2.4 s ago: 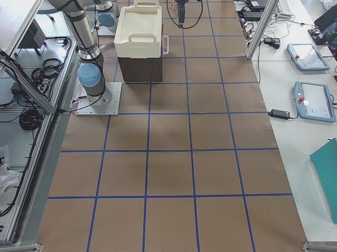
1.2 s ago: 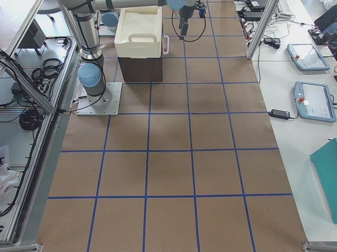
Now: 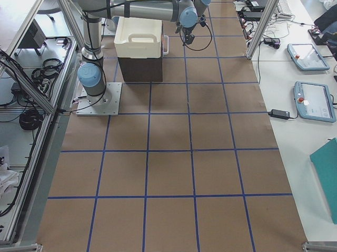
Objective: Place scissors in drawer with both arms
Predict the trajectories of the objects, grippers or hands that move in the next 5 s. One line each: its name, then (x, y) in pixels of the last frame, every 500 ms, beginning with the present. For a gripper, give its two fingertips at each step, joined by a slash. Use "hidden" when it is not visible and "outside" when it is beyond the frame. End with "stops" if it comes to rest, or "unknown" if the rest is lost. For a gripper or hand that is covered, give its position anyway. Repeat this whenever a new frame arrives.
wooden drawer with white handle: (151, 47) (151, 47) (151, 47) (151, 47) (151, 47) (152, 47) (154, 47) (156, 47) (160, 47) (164, 46) (168, 46)
robot's left gripper: outside outside (183, 2)/(173, 2) (185, 1)/(175, 2) (185, 4)/(176, 4) (181, 7)/(173, 7) (178, 9)/(169, 8) (177, 10)/(169, 9) (175, 11)/(170, 10) (175, 11)/(172, 11) (176, 11)/(173, 11)
robot's right gripper: (175, 38)/(185, 47) (169, 45)/(182, 50) (167, 44)/(179, 47) (166, 45)/(177, 48) (165, 45)/(175, 48) (167, 49)/(176, 51) (169, 49)/(175, 51) (172, 48)/(178, 49) (175, 47)/(181, 48) (180, 47)/(186, 48) (184, 46)/(190, 47)

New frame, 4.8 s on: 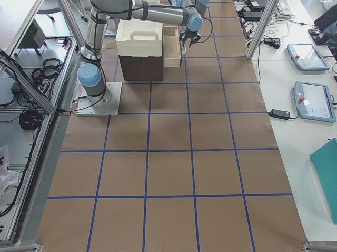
wooden drawer with white handle: (167, 46) (170, 47) (173, 47) (176, 47) (177, 48) stops
robot's left gripper: (176, 11)/(173, 11) (178, 8)/(174, 8) (180, 3)/(177, 3) outside outside outside outside outside (178, 9)/(174, 9) (180, 18)/(176, 18) (180, 26)/(176, 26)
robot's right gripper: (183, 46)/(189, 47) (187, 46)/(193, 47) (190, 47)/(196, 47) (193, 46)/(199, 47) (195, 48)/(201, 48) (196, 49)/(202, 49) (195, 47)/(205, 48) (198, 39)/(212, 42) (188, 27)/(197, 35) (182, 17)/(186, 26) (180, 18)/(183, 27)

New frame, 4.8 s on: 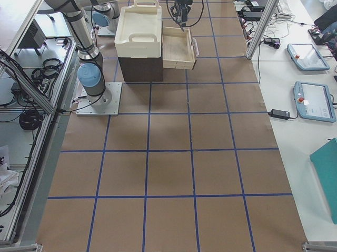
orange-handled scissors: (179, 20) (178, 27) (177, 33) (176, 38) (174, 41) (173, 44) stops
robot's left gripper: (180, 23)/(176, 23) (179, 30)/(175, 31) (179, 35)/(174, 36) (177, 39)/(173, 39) (175, 42)/(171, 42) (174, 42)/(170, 43) (175, 42)/(168, 43) (179, 36)/(167, 37) (189, 16)/(177, 19) outside outside

